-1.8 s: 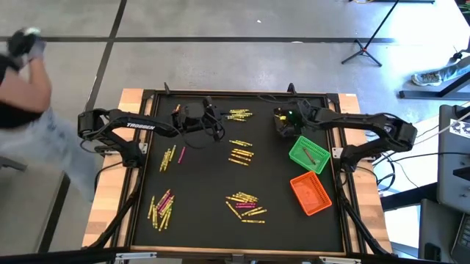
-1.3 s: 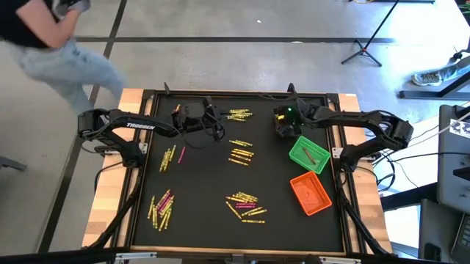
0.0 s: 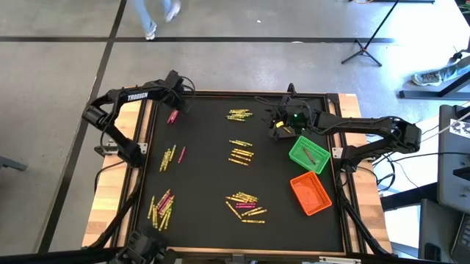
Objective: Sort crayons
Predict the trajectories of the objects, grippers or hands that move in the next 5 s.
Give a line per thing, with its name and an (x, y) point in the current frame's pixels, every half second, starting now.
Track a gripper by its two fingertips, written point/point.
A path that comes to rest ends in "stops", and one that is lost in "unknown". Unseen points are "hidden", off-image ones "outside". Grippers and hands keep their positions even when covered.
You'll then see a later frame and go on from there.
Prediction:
yellow-orange crayon: (175, 112) (175, 112) (175, 112) (175, 112) (175, 112) (181, 113) (198, 112) (226, 117) (234, 123) (245, 125) (258, 124)
pink crayon: (172, 116) (172, 116) (172, 116) (172, 116) (172, 115) (165, 106) hidden (162, 100) stops
left gripper: (185, 112)/(175, 106) (184, 111)/(174, 106) (184, 112)/(174, 107) (183, 113)/(174, 108) (182, 114)/(174, 109) (185, 112)/(182, 110) (200, 113)/(198, 110) (228, 118)/(227, 115) (235, 124)/(234, 122) (238, 126)/(237, 123) (235, 120)/(234, 118)
right gripper: (267, 130)/(269, 120) (267, 130)/(269, 120) (267, 130)/(269, 120) (267, 130)/(269, 120) (267, 130)/(269, 120) (266, 130)/(268, 119) (263, 129)/(266, 119) (253, 126)/(256, 115) (244, 129)/(245, 119) (244, 130)/(244, 121) (257, 127)/(258, 121)

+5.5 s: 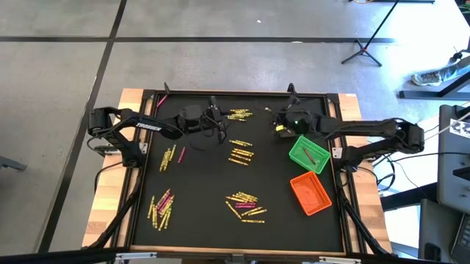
yellow-orange crayon: (271, 122) (280, 121) (283, 120) (283, 120) (283, 120) (283, 120) (283, 120) (283, 120) hidden hidden hidden
left gripper: (232, 115)/(231, 112) (232, 115)/(231, 112) (232, 115)/(231, 112) (228, 132)/(222, 120) (204, 128)/(195, 120) (189, 123)/(178, 117) (185, 122)/(175, 117) (182, 121)/(178, 118) (187, 123)/(184, 121) (205, 119)/(203, 116) (223, 122)/(223, 119)
right gripper: (270, 123)/(271, 120) (280, 122)/(281, 119) (283, 122)/(284, 119) (282, 126)/(285, 118) (278, 129)/(281, 120) (278, 129)/(281, 120) (278, 129)/(281, 120) (278, 129)/(281, 120) (264, 128)/(267, 119) (255, 126)/(258, 115) (250, 127)/(251, 116)

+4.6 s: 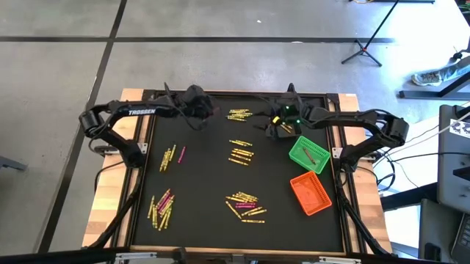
pink crayon: hidden (234, 124) (235, 125) (237, 127) (239, 129) hidden hidden hidden (300, 154) (307, 155) (308, 154)
left gripper: (209, 117)/(208, 114) (227, 123)/(226, 120) (235, 127)/(235, 123) (237, 130)/(236, 125) (239, 132)/(238, 126) (236, 129)/(235, 122) (232, 120)/(230, 114) (231, 119)/(229, 113) (231, 119)/(229, 114) (231, 119)/(229, 114) (228, 122)/(225, 114)
right gripper: (253, 126)/(256, 114) (249, 128)/(250, 116) (245, 129)/(246, 120) (242, 130)/(243, 123) (240, 131)/(240, 127) (251, 130)/(252, 127) (272, 129)/(273, 126) (286, 140)/(288, 137) (299, 155)/(301, 153) (305, 158)/(309, 153) (286, 150)/(290, 142)

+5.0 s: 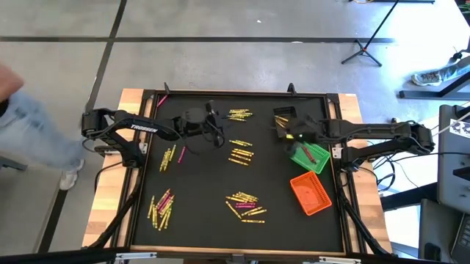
pink crayon: (162, 100) (162, 100) (162, 100) (162, 100) (162, 100) (163, 102) (165, 110) (166, 119) (167, 122) (167, 122) hidden
left gripper: (228, 122)/(225, 114) (204, 115)/(198, 108) (180, 109)/(170, 101) (171, 104)/(161, 98) (167, 103)/(159, 98) (166, 103)/(162, 101) (167, 111)/(165, 109) (169, 121)/(167, 118) (170, 124)/(168, 120) (171, 123)/(170, 120) (184, 121)/(183, 118)
right gripper: (286, 150)/(290, 142) (279, 141)/(283, 132) (272, 132)/(276, 122) (271, 131)/(275, 122) (270, 131)/(274, 122) (269, 131)/(273, 122) (269, 131)/(273, 122) (269, 131)/(273, 122) (268, 131)/(272, 122) (264, 131)/(268, 120) (254, 129)/(257, 118)

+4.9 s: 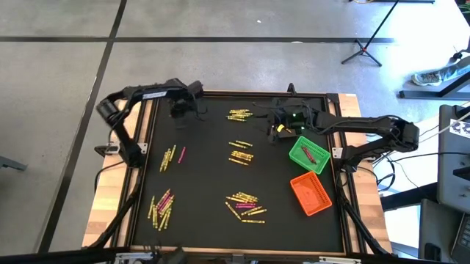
pink crayon: hidden hidden (230, 125) (240, 132) (241, 132) (243, 132) (272, 142) (302, 154) (307, 158) (305, 159) (303, 160)
left gripper: (178, 121)/(177, 118) (207, 121)/(206, 119) (231, 126)/(231, 123) (242, 133)/(242, 130) (241, 133)/(241, 129) (240, 135)/(240, 127) (238, 135)/(238, 125) (236, 135)/(235, 125) (236, 135)/(235, 125) (234, 136)/(233, 126) (223, 144)/(221, 133)
right gripper: (256, 128)/(258, 117) (250, 130)/(252, 118) (244, 133)/(244, 121) (240, 135)/(239, 126) (240, 135)/(240, 128) (241, 134)/(241, 130) (271, 144)/(272, 141) (301, 155)/(303, 152) (306, 159)/(309, 156) (298, 157)/(304, 151) (276, 142)/(280, 133)

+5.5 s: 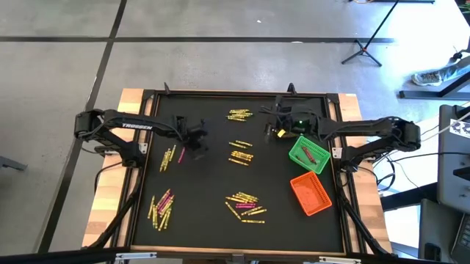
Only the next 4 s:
pink crayon: (181, 155) (181, 155) (181, 155) (198, 146) (215, 137) (231, 128) (239, 128) (247, 129) (256, 130)
left gripper: (195, 158)/(198, 148) (181, 159)/(184, 150) (181, 156)/(182, 153) (198, 147)/(199, 144) (215, 138)/(216, 135) (233, 129)/(233, 126) (234, 131)/(233, 126) (234, 133)/(234, 126) (235, 135)/(234, 125)
right gripper: (261, 136)/(264, 126) (261, 136)/(264, 126) (261, 136)/(264, 126) (255, 135)/(257, 125) (249, 134)/(250, 124) (244, 133)/(244, 122) (247, 132)/(248, 124) (251, 132)/(251, 126) (254, 131)/(255, 128)

